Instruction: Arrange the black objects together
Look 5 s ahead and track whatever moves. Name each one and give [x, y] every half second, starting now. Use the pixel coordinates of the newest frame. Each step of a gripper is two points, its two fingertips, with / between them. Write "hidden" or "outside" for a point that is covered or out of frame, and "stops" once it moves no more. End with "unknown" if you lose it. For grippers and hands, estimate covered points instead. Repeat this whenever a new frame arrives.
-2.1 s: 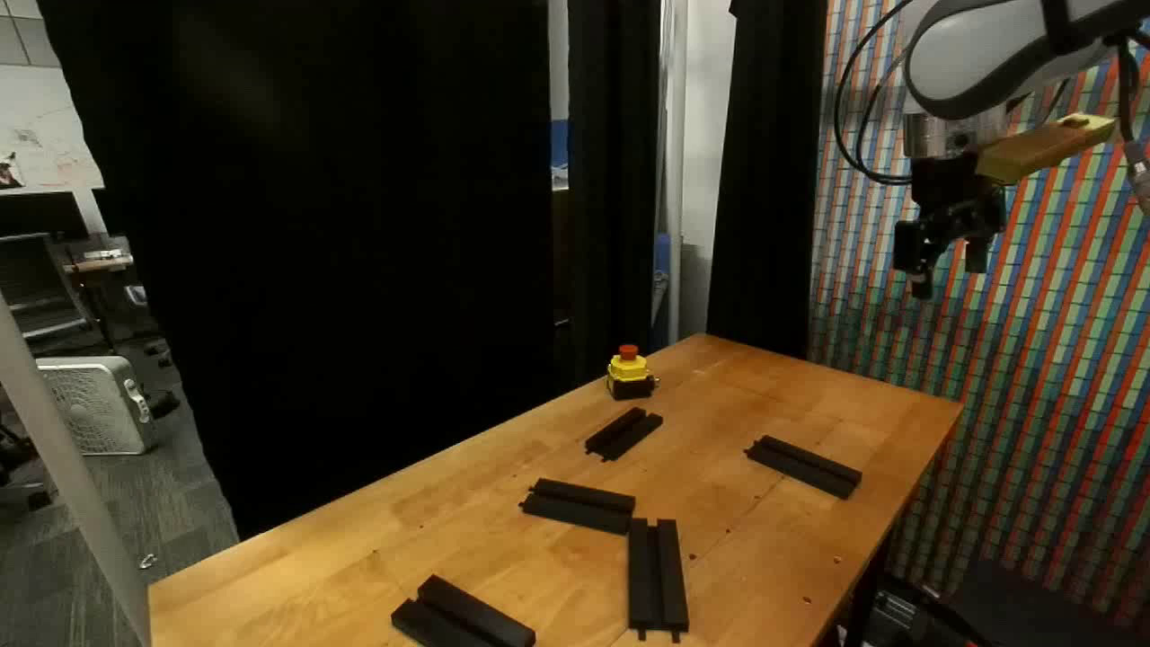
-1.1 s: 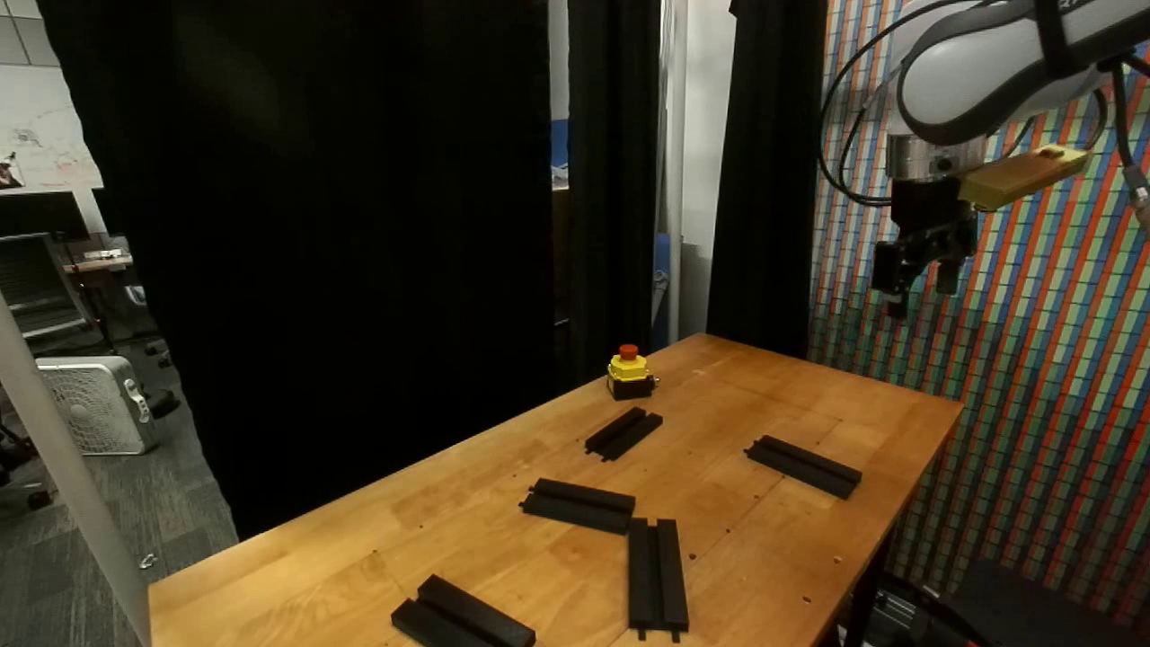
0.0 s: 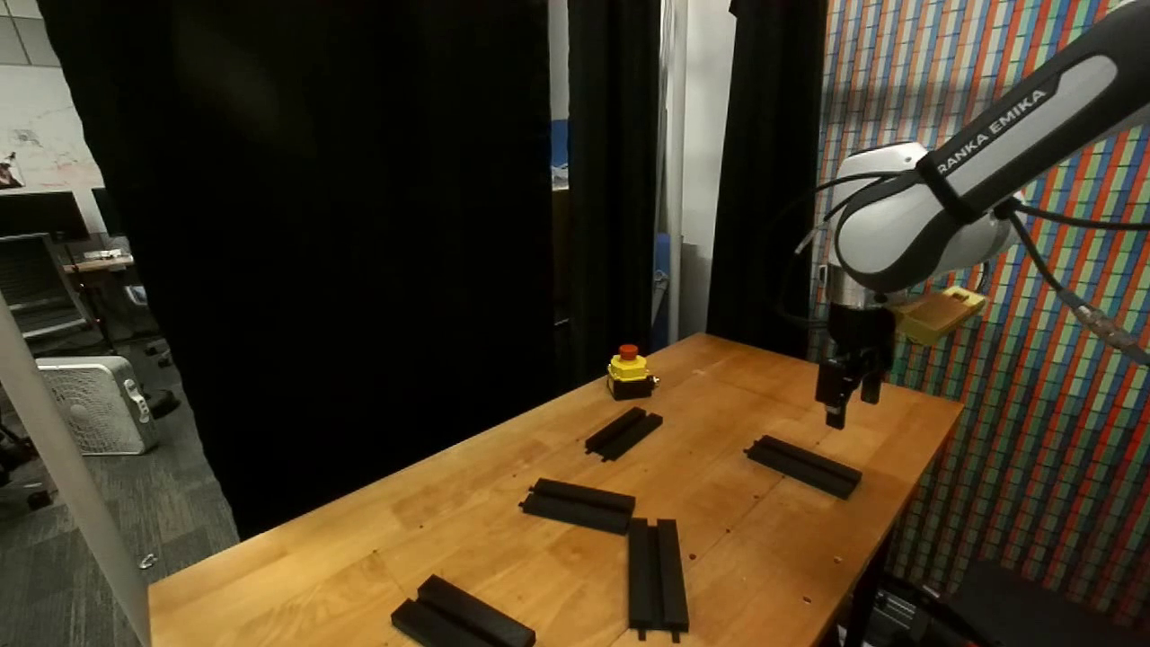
black grooved track piece: [803, 465] [803, 465] [803, 465] [802, 466] [802, 467] [797, 461] [789, 449] [736, 430] [680, 419] [624, 438] [592, 467]
gripper: [869, 401]/[838, 425] [855, 425]/[829, 452] [847, 447]/[824, 476] [831, 452]/[810, 481] [811, 452]/[790, 478] [804, 458]/[787, 475] [794, 443]/[776, 459] [742, 417]/[721, 432] [690, 409]/[668, 425] [623, 429]/[604, 451] [596, 458]/[581, 484]

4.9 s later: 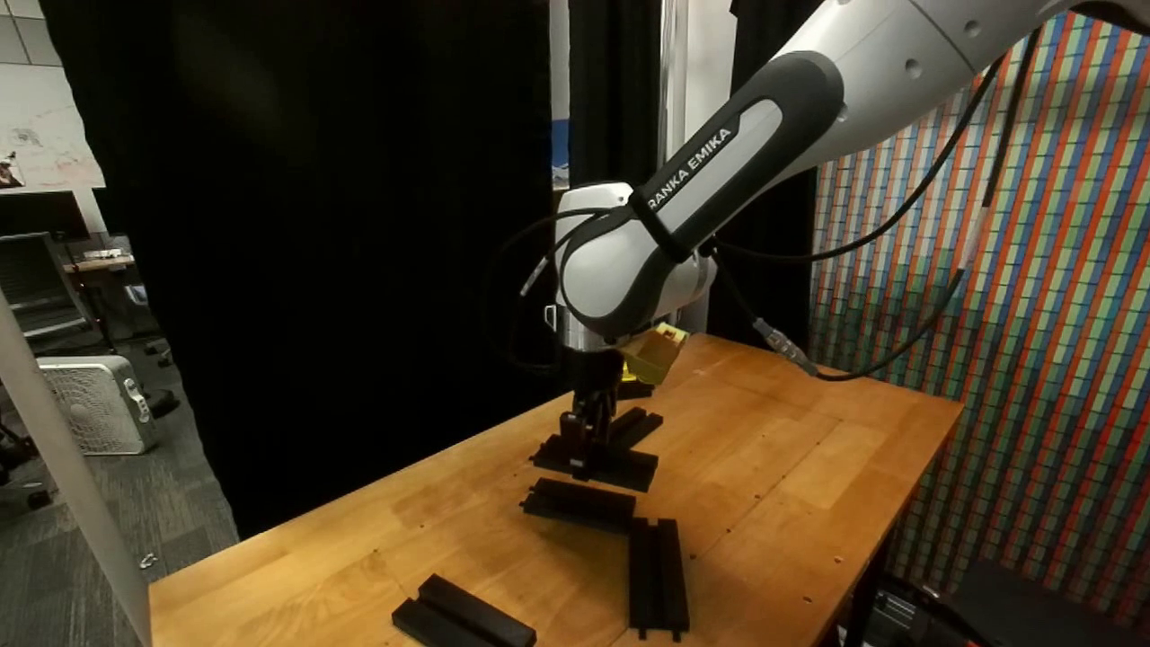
black grooved track piece: [595, 462] [586, 479] [579, 481] [580, 480] [582, 483] [582, 492] stops
gripper: [599, 451]/[584, 477] [590, 468]/[578, 496] [581, 471]/[569, 498] [585, 470]/[572, 495] [587, 473]/[572, 500] [587, 481]/[570, 509] stops

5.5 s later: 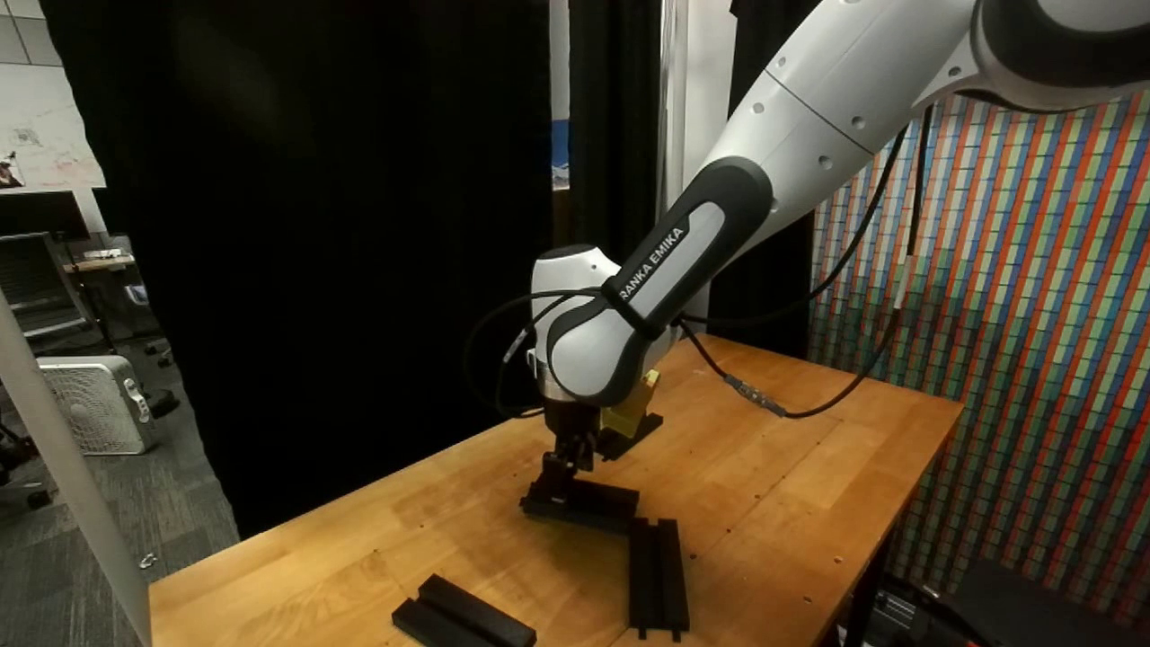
gripper: [586, 470]/[565, 509] [585, 429]/[568, 466] [596, 405]/[606, 437] [612, 422]/[642, 448] [613, 416]/[646, 440] [612, 413]/[646, 435] [611, 420]/[645, 441] [617, 423]/[644, 441] [622, 424]/[646, 438] [620, 421]/[634, 438] [598, 420]/[596, 442]

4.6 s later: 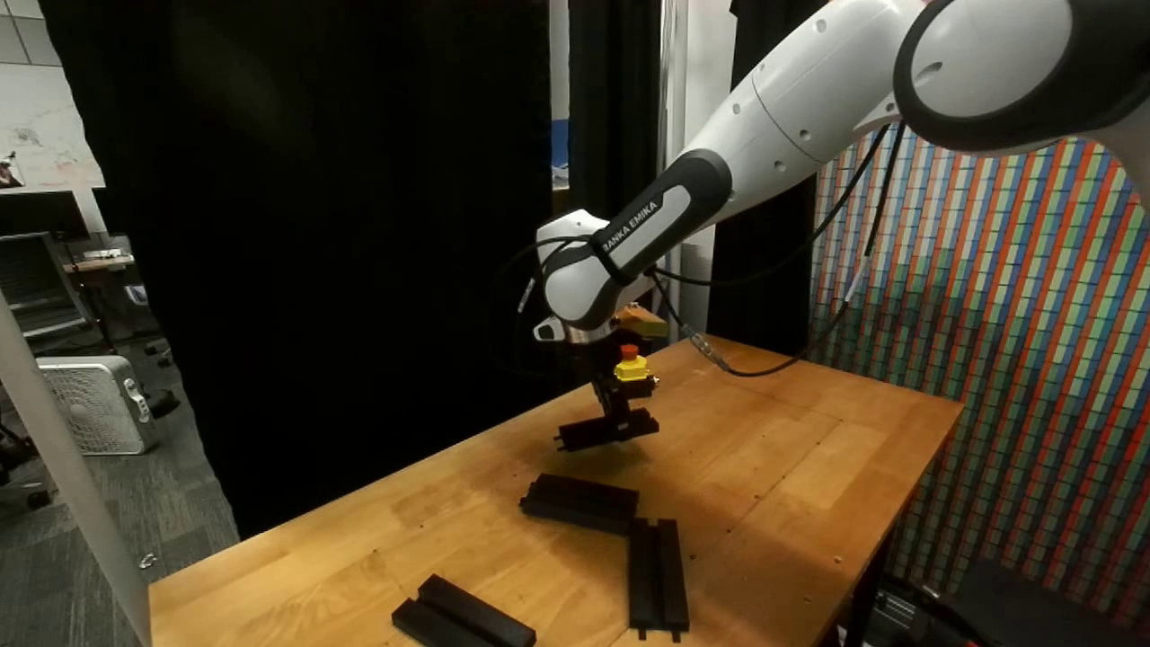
black grooved track piece: [607, 430] [601, 441] [594, 452] [587, 469] [578, 484] stops
gripper: [615, 421]/[626, 438] [596, 421]/[592, 443] [605, 434]/[590, 459] [608, 462]/[589, 489] [598, 479]/[579, 505] [603, 481]/[586, 507] [600, 481]/[587, 507] [600, 484]/[588, 511] [600, 480]/[590, 508] [601, 478]/[590, 509] [603, 471]/[588, 508]

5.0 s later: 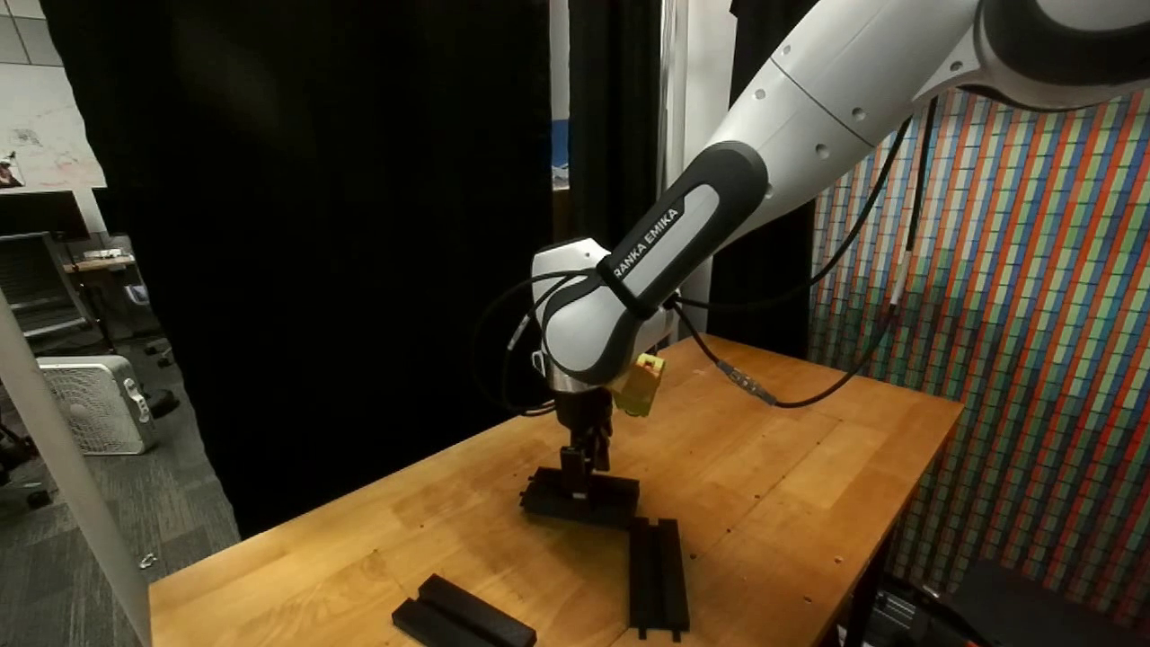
gripper: [603, 471]/[588, 508] [611, 436]/[586, 474] [649, 434]/[599, 471] [681, 485]/[611, 508] [691, 528]/[615, 528] [711, 558]/[635, 548] [714, 569]/[638, 560] [698, 567]/[623, 558] [698, 580]/[624, 574] [701, 589]/[627, 587] [689, 590]/[634, 588]

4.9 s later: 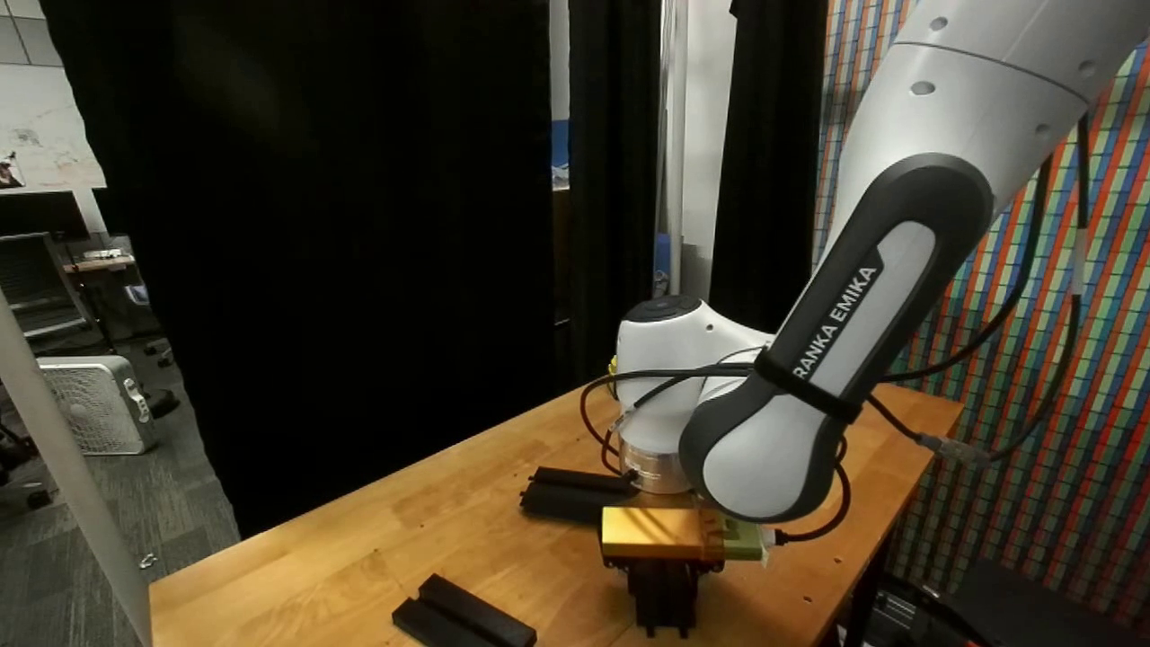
black grooved track piece: [663, 573] [681, 567] [715, 505] [687, 450] [643, 443] [610, 453] [590, 471] [579, 475] stops
gripper: [688, 590]/[634, 589] [712, 590]/[657, 588] [748, 519]/[694, 527] [717, 441]/[674, 460] [669, 427]/[641, 455] [635, 444]/[624, 476] [607, 463]/[611, 497] [598, 460]/[600, 492] [605, 462]/[596, 492] [607, 469]/[594, 499] [608, 470]/[594, 500]

